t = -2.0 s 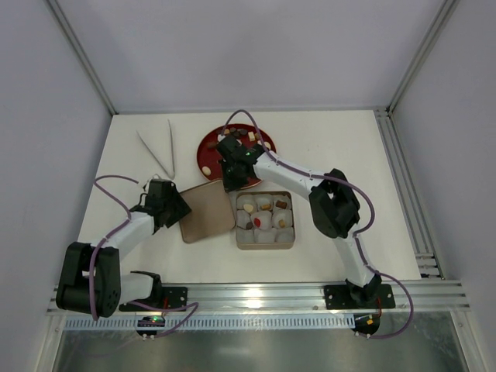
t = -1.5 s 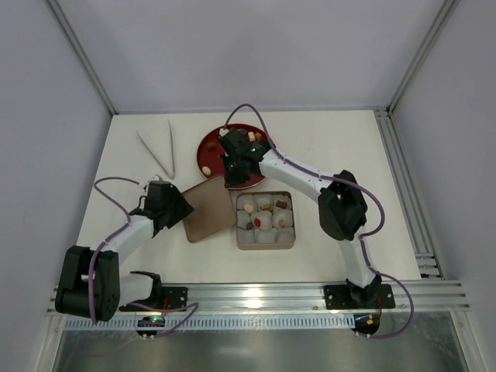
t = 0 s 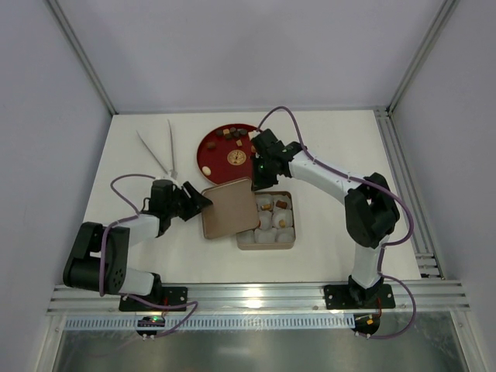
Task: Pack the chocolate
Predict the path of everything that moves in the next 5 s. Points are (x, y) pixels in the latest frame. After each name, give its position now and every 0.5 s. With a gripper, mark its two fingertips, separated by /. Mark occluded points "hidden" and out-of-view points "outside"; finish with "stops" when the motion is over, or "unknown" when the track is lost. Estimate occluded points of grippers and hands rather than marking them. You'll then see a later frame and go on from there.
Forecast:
gold square tin lid: (230, 208) (231, 205) (233, 202) (234, 198) (236, 194) (237, 191) (239, 188) (240, 184) stops
robot's left gripper: (202, 208)/(210, 202) (209, 204)/(213, 200) (211, 197)/(213, 195) (212, 187)/(213, 186) (214, 184)/(215, 183) (215, 181)/(216, 180) (216, 178)/(217, 177) (217, 173)/(218, 171) stops
robot's right gripper: (253, 190)/(253, 190) (254, 190)/(254, 190) (259, 191)/(259, 191) (260, 187)/(260, 187) (259, 183)/(263, 182) (254, 178)/(266, 177) (255, 167)/(277, 165) (245, 179)/(268, 161) (236, 227)/(247, 200) (235, 229)/(240, 204) (232, 214)/(238, 191)

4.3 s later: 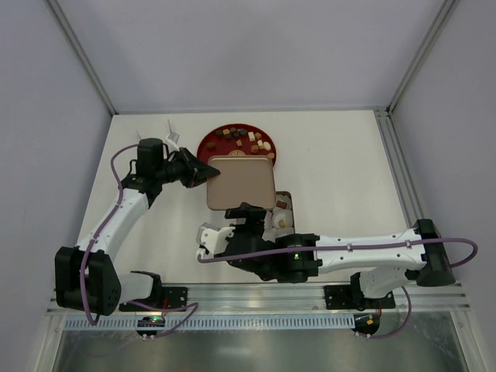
gold square tin lid: (241, 183) (241, 184) (240, 184) (240, 184) (244, 179) (255, 158) hidden (273, 191) (276, 204) (275, 210) (276, 212)
robot's left gripper: (218, 173)/(219, 172) (218, 174)/(219, 173) (218, 175)/(219, 174) (218, 174)/(219, 172) (211, 175)/(221, 161) (197, 153)/(210, 140) (196, 153)/(210, 140) (211, 181)/(224, 172) (220, 199)/(233, 191) (225, 211)/(239, 204) (227, 213)/(241, 207)
robot's right gripper: (235, 229)/(243, 203) (233, 218)/(239, 193) (233, 209)/(238, 187) (234, 196)/(234, 194) (238, 189)/(239, 187) (251, 176)/(253, 174) (272, 163)/(274, 162) (277, 184)/(278, 185) (282, 194)/(282, 195) (282, 200)/(282, 201) (283, 202)/(283, 203)

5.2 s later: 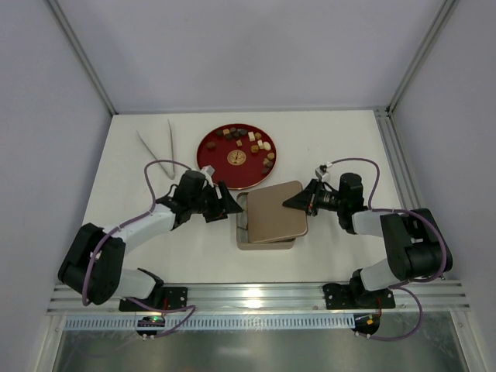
gold square tin lid: (277, 212) (276, 215) (277, 216) (276, 217) (274, 222) (275, 223) (275, 223) (274, 221) (274, 218) stops
robot's right gripper: (283, 203)/(284, 204) (284, 208)/(286, 211) (288, 208)/(291, 212) (292, 209)/(296, 214) (296, 214)/(302, 218) (297, 206)/(303, 210) (296, 203)/(302, 207) (294, 199)/(299, 202) stops

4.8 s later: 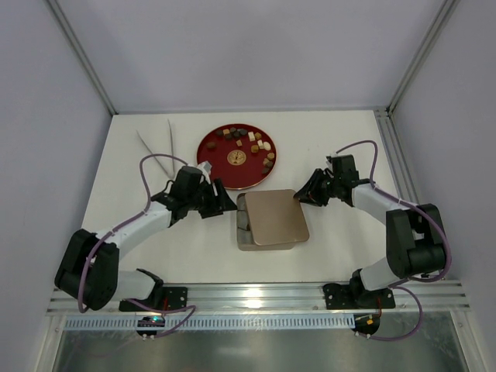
gold square tin lid: (277, 218) (276, 218) (273, 219) (271, 220) (266, 221) stops
robot's left gripper: (223, 212)/(236, 207) (227, 215)/(242, 209) (234, 220)/(248, 216) (235, 222)/(247, 218) (236, 220)/(246, 216) (235, 216)/(248, 211) (232, 214)/(247, 209) (233, 208)/(249, 203) (233, 204)/(249, 200) (234, 202)/(251, 198) (236, 199)/(252, 195)
robot's right gripper: (295, 196)/(299, 200) (295, 196)/(299, 199) (293, 198)/(298, 202) (290, 200)/(295, 204) (286, 200)/(291, 204) (286, 203)/(290, 206) (288, 203)/(294, 207) (288, 203)/(296, 206) (286, 202)/(295, 207) (282, 200)/(295, 205) (282, 201)/(293, 205)

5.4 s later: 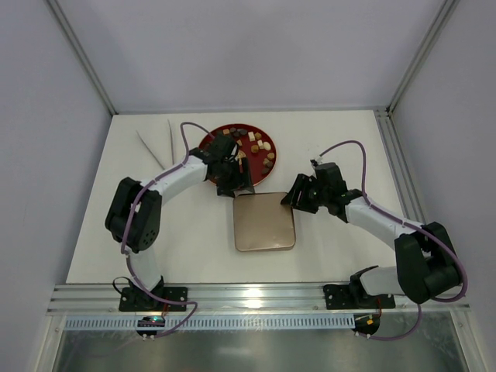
robot's left gripper: (236, 196)/(253, 191) (227, 186)/(246, 181) (220, 218)/(240, 213) (227, 239)/(248, 231) (234, 244)/(255, 234) (236, 245)/(257, 233) (239, 242)/(259, 231) (237, 232)/(257, 221) (234, 232)/(255, 223) (233, 231)/(254, 224) (229, 224)/(251, 218)

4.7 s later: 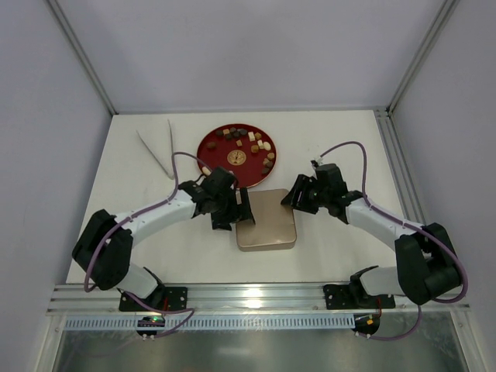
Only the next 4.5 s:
robot's left gripper: (232, 228)/(254, 222) (229, 223)/(250, 217) (223, 220)/(244, 214) (224, 216)/(245, 209) (227, 216)/(247, 209) (226, 215)/(245, 207) (228, 209)/(245, 200) (227, 209)/(242, 201) (211, 180)/(231, 174) (193, 177)/(215, 173)
robot's right gripper: (282, 202)/(294, 206) (284, 203)/(295, 207) (284, 203)/(295, 207) (282, 200)/(294, 204) (282, 199)/(293, 204) (285, 200)/(296, 205) (287, 199)/(300, 204) (289, 199)/(302, 203) (298, 168)/(315, 172) (320, 165)/(341, 168)

